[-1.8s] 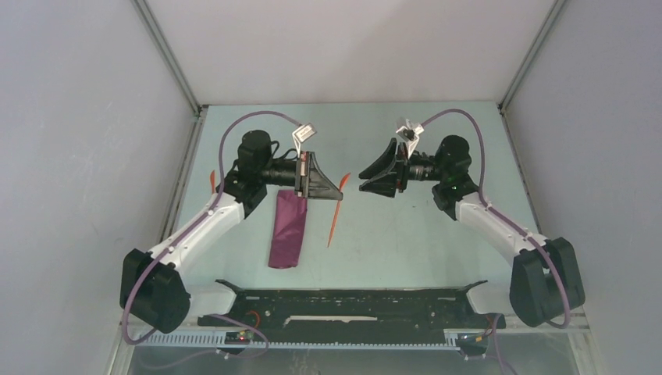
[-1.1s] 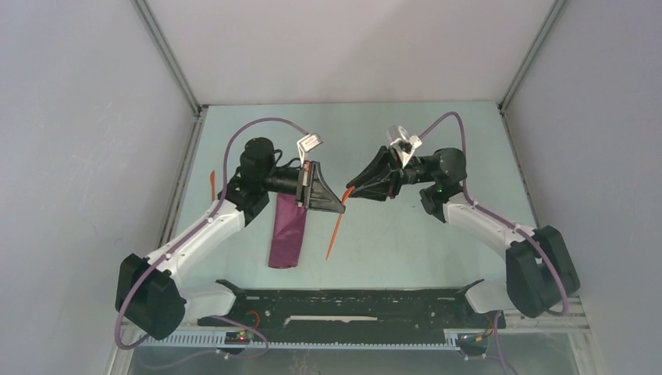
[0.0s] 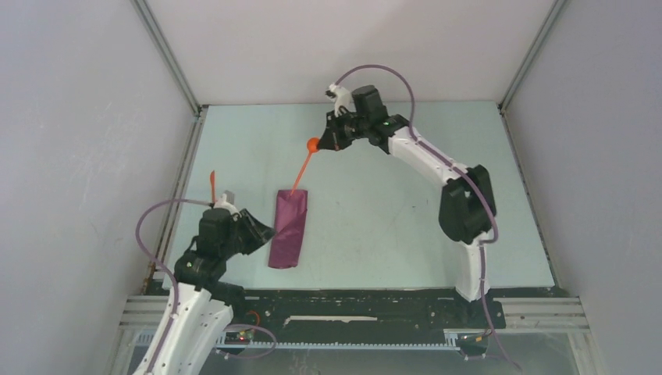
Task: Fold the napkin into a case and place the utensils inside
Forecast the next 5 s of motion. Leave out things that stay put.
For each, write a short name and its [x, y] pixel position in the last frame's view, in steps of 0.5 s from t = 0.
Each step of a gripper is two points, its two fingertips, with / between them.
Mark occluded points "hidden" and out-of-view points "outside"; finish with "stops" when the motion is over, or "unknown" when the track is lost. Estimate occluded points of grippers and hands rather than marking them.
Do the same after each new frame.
orange plastic spoon: [305, 163] [304, 181] [301, 186] [300, 193] [300, 205] [299, 209] [298, 212] [298, 217] [296, 224] [294, 230] [293, 234]
robot's left gripper: [270, 234]/[274, 231] [291, 253]/[291, 253] [293, 258]/[293, 258] [292, 258]/[292, 258] [290, 259]/[294, 257] [288, 267]/[290, 266] [292, 273]/[292, 273] [293, 272]/[293, 272] [293, 272]/[293, 272] [286, 258]/[293, 254] [226, 214]/[243, 198]
robot's right gripper: [318, 147]/[318, 147] [311, 168]/[311, 168] [307, 164]/[307, 164] [306, 178]/[306, 178] [307, 182]/[307, 182] [304, 179]/[304, 179] [302, 185]/[302, 185] [306, 206]/[306, 206] [300, 211]/[300, 211] [299, 216]/[300, 216] [309, 213]/[325, 203]

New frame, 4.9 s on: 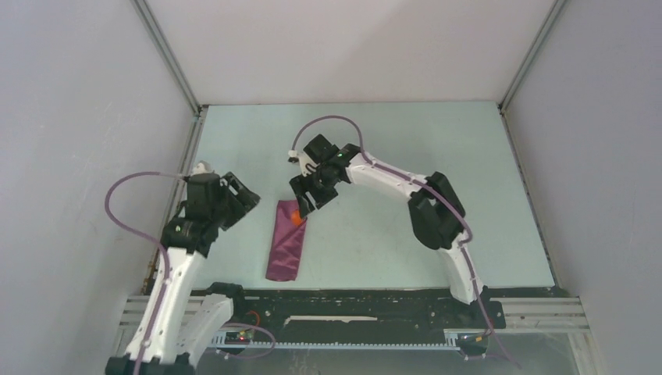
orange plastic knife: hidden [213, 195] [214, 195] [215, 196] [217, 196] [236, 198] [263, 201] [284, 209] [284, 215] hidden hidden
robot's left gripper: [240, 212]/[257, 197] [194, 192]/[213, 182] [207, 191]/[214, 189] [208, 194]/[216, 192] [216, 195]/[216, 195] [228, 214]/[228, 214] [267, 193]/[267, 193] [289, 202]/[289, 202] [286, 218]/[286, 218] [284, 233]/[284, 233] [284, 237]/[284, 237]
robot's right gripper: [302, 217]/[317, 208] [335, 239]/[346, 230] [342, 232]/[350, 226] [345, 227]/[351, 222] [346, 224]/[352, 220] [349, 225]/[353, 222] [345, 233]/[350, 229] [356, 220]/[368, 215] [369, 211]/[384, 206] stops

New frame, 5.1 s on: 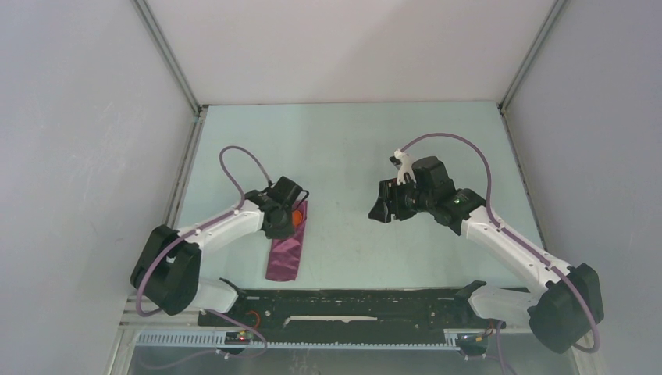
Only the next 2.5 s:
robot's left gripper: [284, 237]/[284, 237] [286, 224]/[291, 224] [285, 226]/[288, 226] [285, 225]/[285, 225] [276, 228]/[284, 228] [254, 139]/[280, 138]
robot's right gripper: [370, 215]/[385, 211] [371, 215]/[386, 211] [371, 215]/[385, 211] [370, 216]/[385, 212] [370, 215]/[390, 209] [429, 158]/[461, 152]

